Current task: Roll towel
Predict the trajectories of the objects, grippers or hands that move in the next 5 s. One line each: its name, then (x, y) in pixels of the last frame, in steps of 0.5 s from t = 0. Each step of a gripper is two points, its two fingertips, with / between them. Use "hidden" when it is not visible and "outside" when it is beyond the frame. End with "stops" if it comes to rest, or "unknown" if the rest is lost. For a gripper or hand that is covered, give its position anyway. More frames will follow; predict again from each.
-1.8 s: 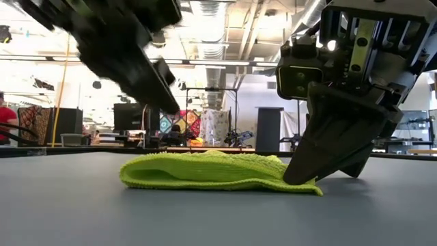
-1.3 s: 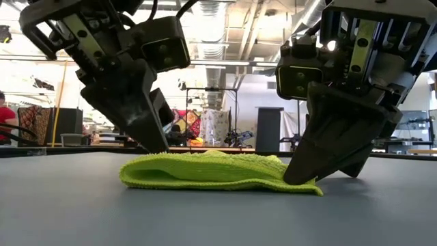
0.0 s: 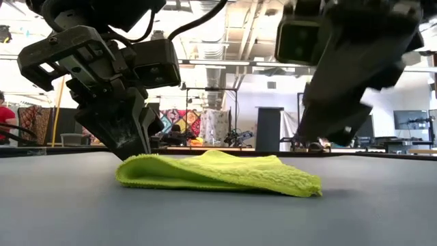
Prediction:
lime green towel: (218, 174) (218, 174) (218, 174) (218, 174) (218, 174) (219, 174) (222, 174) (229, 174) (238, 176) (266, 182) (279, 184)
left gripper: (141, 167)/(147, 165) (144, 168)/(150, 166) (178, 104)/(180, 100) (147, 107)/(153, 103) (56, 120)/(113, 129) (75, 158)/(128, 153) (97, 188)/(143, 173) (127, 188)/(155, 179) (147, 187)/(155, 181) (131, 185)/(139, 180) (130, 160)/(138, 154)
right gripper: (300, 139)/(308, 137) (287, 171)/(298, 169) (282, 172)/(293, 169) (280, 99)/(288, 98) (381, 87)/(328, 102) (348, 138)/(305, 138) (319, 181)/(287, 169) (309, 189)/(291, 178) (311, 187)/(308, 179) (362, 187)/(355, 179) (375, 182)/(372, 175)

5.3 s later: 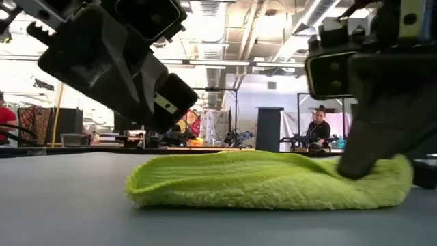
lime green towel: (272, 182) (299, 189) (304, 190) (302, 190) (301, 189) (302, 189) (301, 190) stops
left gripper: (145, 124)/(152, 116) (173, 96)/(186, 92) (198, 147)/(220, 134) (163, 219)/(205, 172) (155, 236)/(193, 188) (184, 213)/(200, 186) (199, 180)/(206, 164) (214, 148)/(212, 142) (216, 143)/(212, 140) (202, 185)/(213, 173) (236, 128)/(238, 122)
right gripper: (350, 175)/(354, 169) (423, 182)/(423, 175) (436, 182)/(436, 175) (436, 182)/(436, 175) (436, 181)/(436, 175) (436, 181)/(436, 174) (435, 182)/(435, 175) (434, 183)/(433, 176) (429, 183)/(429, 176) (424, 183)/(425, 176) (414, 179)/(417, 172)

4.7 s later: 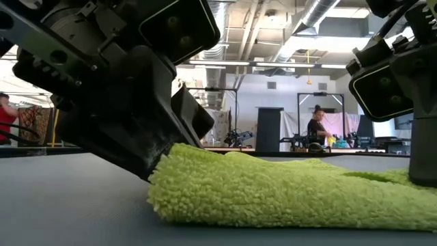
lime green towel: (299, 191) (298, 191) (297, 192) (297, 192) (297, 190) (298, 190) (299, 191) (300, 191) (324, 189) (343, 187) (342, 190)
left gripper: (198, 195)/(213, 181) (261, 84)/(254, 83) (254, 125)/(247, 123) (247, 166)/(240, 164) (255, 135)/(247, 134) (261, 151)/(253, 147) (266, 179)/(259, 171) (272, 207)/(265, 195) (274, 211)/(267, 199) (276, 208)/(268, 197) (277, 187)/(269, 179)
right gripper: (423, 183)/(424, 176) (407, 176)/(412, 170) (403, 175)/(408, 170) (399, 175)/(405, 169) (398, 174)/(403, 169) (402, 175)/(407, 170) (408, 177)/(412, 171) (414, 178)/(418, 172) (428, 177)/(429, 171) (436, 176)/(436, 170) outside

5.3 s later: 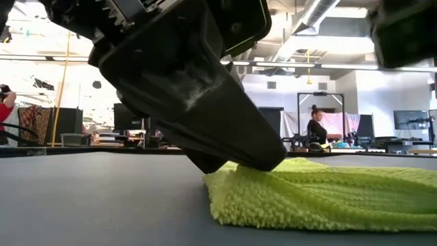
lime green towel: (338, 195) (338, 195) (338, 195) (338, 201) (341, 202) (347, 201) (353, 200) (360, 195) (362, 193) (355, 198) (348, 203)
left gripper: (274, 162)/(268, 157) (264, 153)/(259, 150) (263, 150)/(258, 148) (299, 83)/(299, 90) (297, 91)/(313, 86) (269, 150)/(309, 119) (240, 209)/(305, 151) (248, 229)/(302, 173) (259, 226)/(289, 185) (241, 229)/(259, 195) (222, 231)/(230, 205)

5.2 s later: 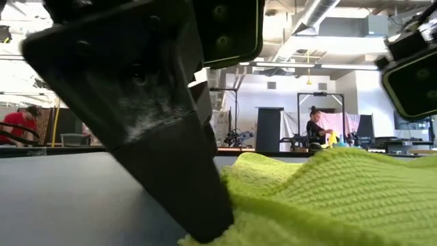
lime green towel: (345, 205) (341, 202) (340, 194) (341, 190) (341, 190) (342, 190) (348, 190) (353, 189) (357, 189) (361, 188) (364, 188)
left gripper: (215, 232)/(218, 208) (228, 191)/(227, 181) (261, 156)/(254, 155) (280, 146)/(269, 149) (280, 148)/(269, 151) (280, 151)/(269, 153) (279, 153)/(268, 155) (277, 156)/(267, 157) (279, 156)/(268, 158) (282, 155)/(271, 158) (286, 155)/(275, 159)

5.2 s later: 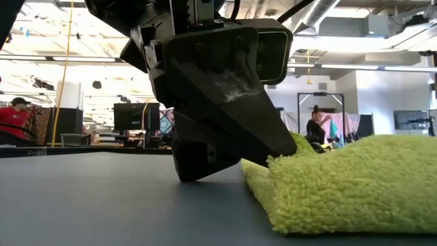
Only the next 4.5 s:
lime green towel: (365, 187) (362, 188) (362, 191) (358, 191) (355, 189) (355, 189) (357, 191) (359, 196) (364, 197) (368, 199)
left gripper: (287, 154)/(276, 159) (291, 152)/(279, 158) (290, 160)/(277, 165) (252, 140)/(246, 147) (232, 115)/(245, 103) (243, 164)/(289, 126) (279, 220)/(316, 167) (280, 229)/(308, 190) (284, 229)/(304, 198) (289, 229)/(300, 207)

